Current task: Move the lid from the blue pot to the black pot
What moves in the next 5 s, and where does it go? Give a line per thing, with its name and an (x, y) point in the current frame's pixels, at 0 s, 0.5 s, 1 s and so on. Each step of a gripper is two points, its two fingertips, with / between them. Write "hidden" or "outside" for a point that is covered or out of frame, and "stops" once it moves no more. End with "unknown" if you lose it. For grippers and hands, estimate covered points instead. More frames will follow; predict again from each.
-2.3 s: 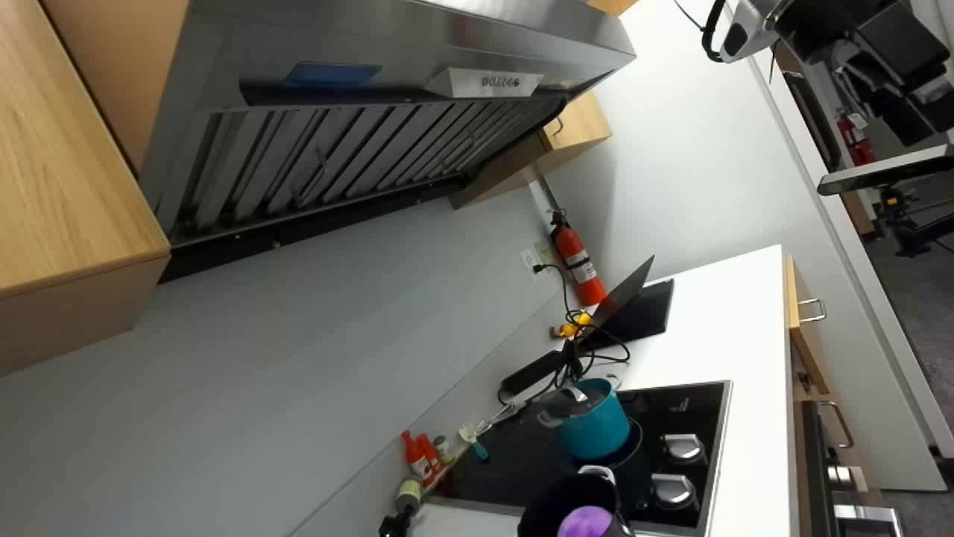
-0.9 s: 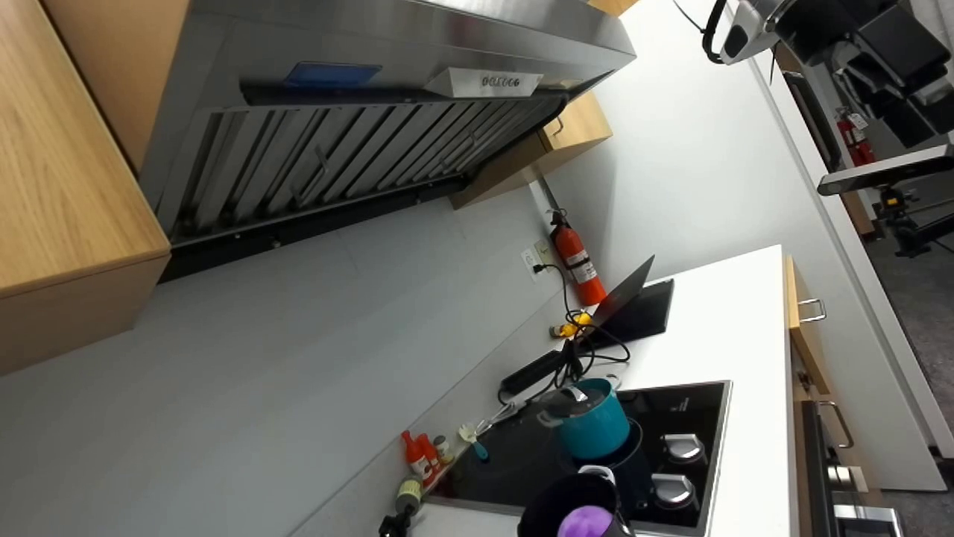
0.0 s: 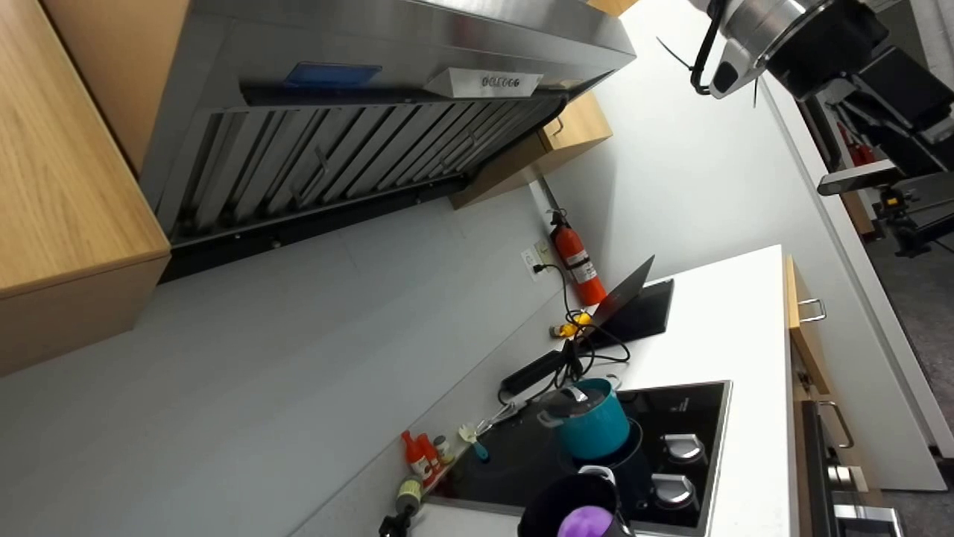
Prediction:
black two-finger robot gripper: (952, 157)/(924, 176) (908, 251)/(876, 245) (805, 305)/(787, 291) (713, 331)/(707, 312) (680, 344)/(680, 322) (653, 346)/(656, 324) (626, 346)/(632, 324) (573, 340)/(597, 323) (559, 344)/(588, 330) (546, 348)/(580, 336) (546, 357)/(581, 345)

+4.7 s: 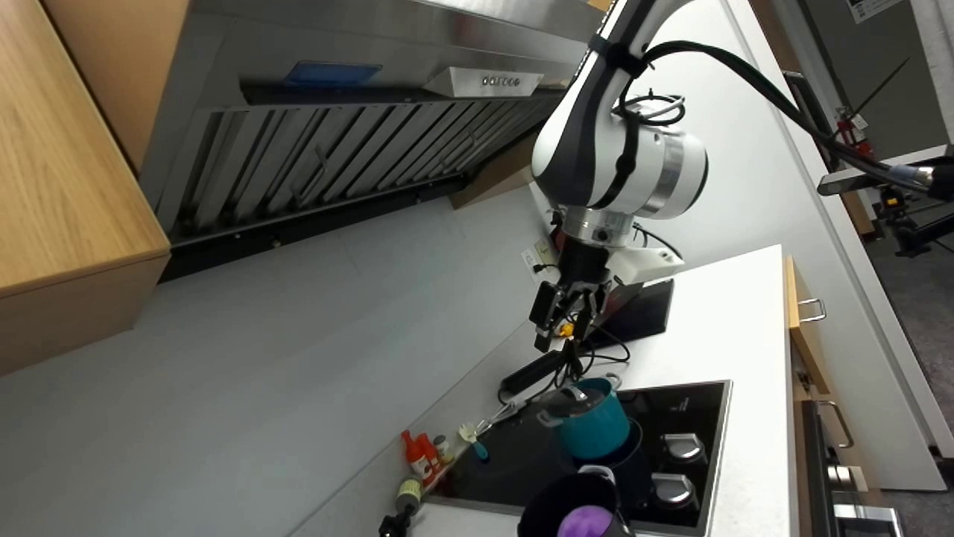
glass pot lid: (575, 401) (575, 401) (575, 401) (575, 401) (575, 401) (574, 402) (566, 405) (560, 419) (559, 442) (559, 462) (564, 474)
black two-finger robot gripper: (540, 351)/(575, 339) (549, 363)/(585, 350) (540, 373)/(578, 359) (545, 388)/(584, 376) (559, 396)/(577, 388) (563, 397)/(572, 391) (557, 398)/(564, 393) (549, 411)/(556, 405) (544, 434)/(551, 426) (542, 453)/(549, 445) (546, 466)/(553, 457)

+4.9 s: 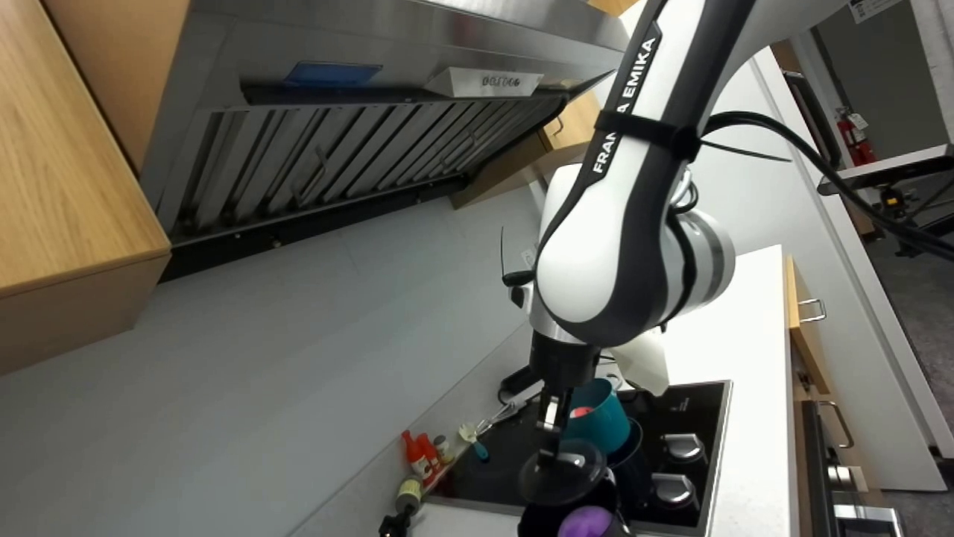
glass pot lid: (563, 471) (568, 488) (570, 496) (569, 501) stops
black two-finger robot gripper: (546, 464)/(553, 455) (551, 477)/(556, 468) (552, 489)/(558, 476) (550, 506)/(558, 477) (547, 523)/(558, 477) (550, 504)/(559, 459) (580, 474)/(583, 433) (632, 424)/(627, 389) (669, 377)/(661, 346) (685, 356)/(677, 326) (689, 352)/(681, 322)

